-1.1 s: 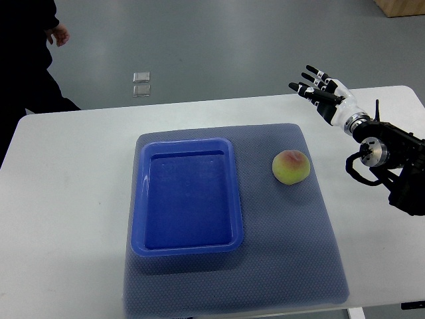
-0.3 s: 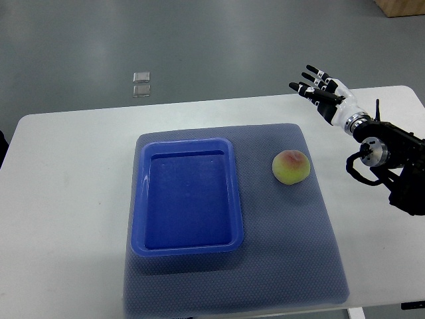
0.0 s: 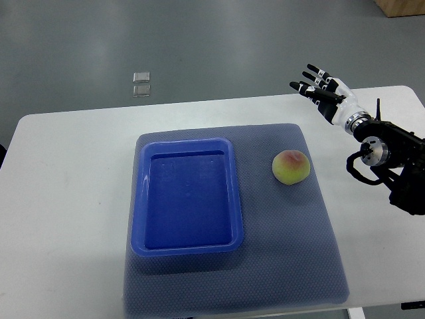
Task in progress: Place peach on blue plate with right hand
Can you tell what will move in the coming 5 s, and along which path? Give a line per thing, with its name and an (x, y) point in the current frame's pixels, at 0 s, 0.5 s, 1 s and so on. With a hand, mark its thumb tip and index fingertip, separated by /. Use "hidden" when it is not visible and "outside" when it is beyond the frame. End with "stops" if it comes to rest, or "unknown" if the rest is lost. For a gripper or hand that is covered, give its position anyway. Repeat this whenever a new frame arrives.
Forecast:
yellow-red peach: (291, 167) (291, 167) (291, 167) (291, 167) (291, 167) (291, 167) (283, 155) (275, 144) (205, 157) (188, 181) (191, 185)
right robot hand: (291, 84)/(308, 66) (289, 82)/(306, 62) (289, 78)/(304, 56) (274, 106)/(262, 63) (289, 155)/(250, 123) (309, 178)/(268, 154) (301, 166)/(263, 143) (292, 154)/(258, 133) (224, 166)/(187, 145) (206, 186)/(169, 169) (213, 176)/(171, 151)

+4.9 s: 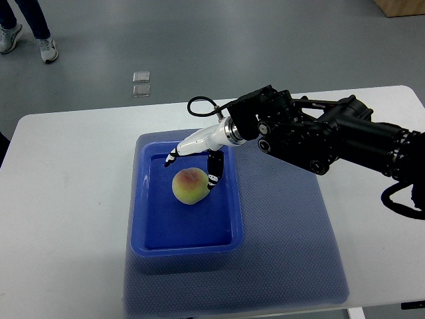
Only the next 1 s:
right robot hand: (209, 187)/(165, 165) (228, 127)/(194, 87) (279, 66)/(293, 36)

